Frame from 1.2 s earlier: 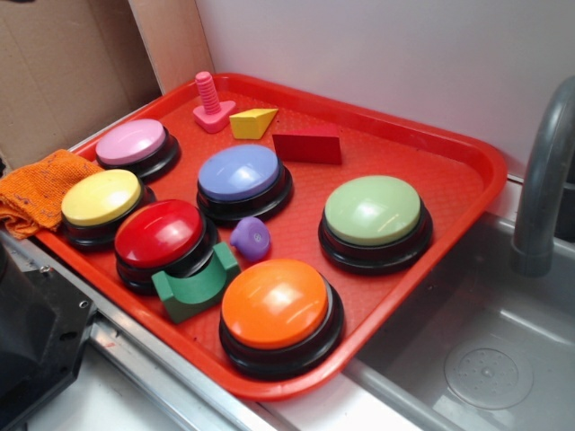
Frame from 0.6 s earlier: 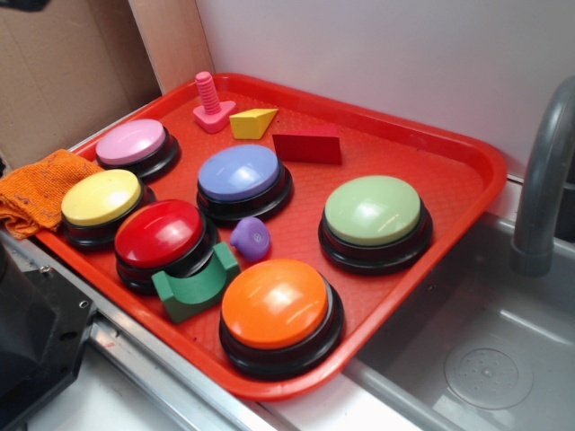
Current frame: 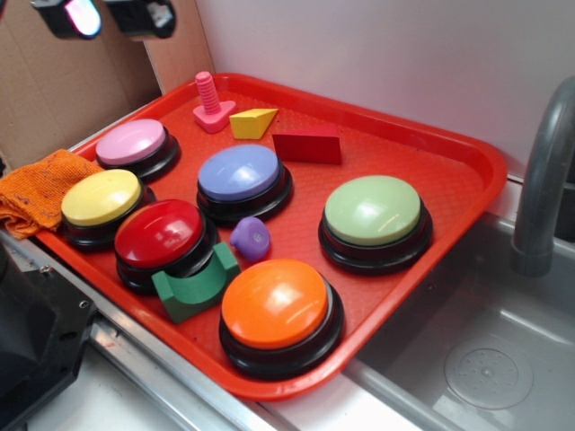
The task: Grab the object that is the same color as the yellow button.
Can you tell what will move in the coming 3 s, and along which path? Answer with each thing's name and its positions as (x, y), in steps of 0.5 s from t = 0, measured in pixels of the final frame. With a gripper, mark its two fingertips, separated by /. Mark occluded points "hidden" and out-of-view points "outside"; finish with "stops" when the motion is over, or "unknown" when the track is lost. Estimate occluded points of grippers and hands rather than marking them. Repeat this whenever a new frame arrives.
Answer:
robot's right gripper: (98, 44)/(157, 43) (161, 67)/(221, 65) (195, 94)/(254, 88) (202, 116)/(259, 112) (216, 130)/(271, 126) (226, 132)/(278, 128) (233, 132)/(273, 129)

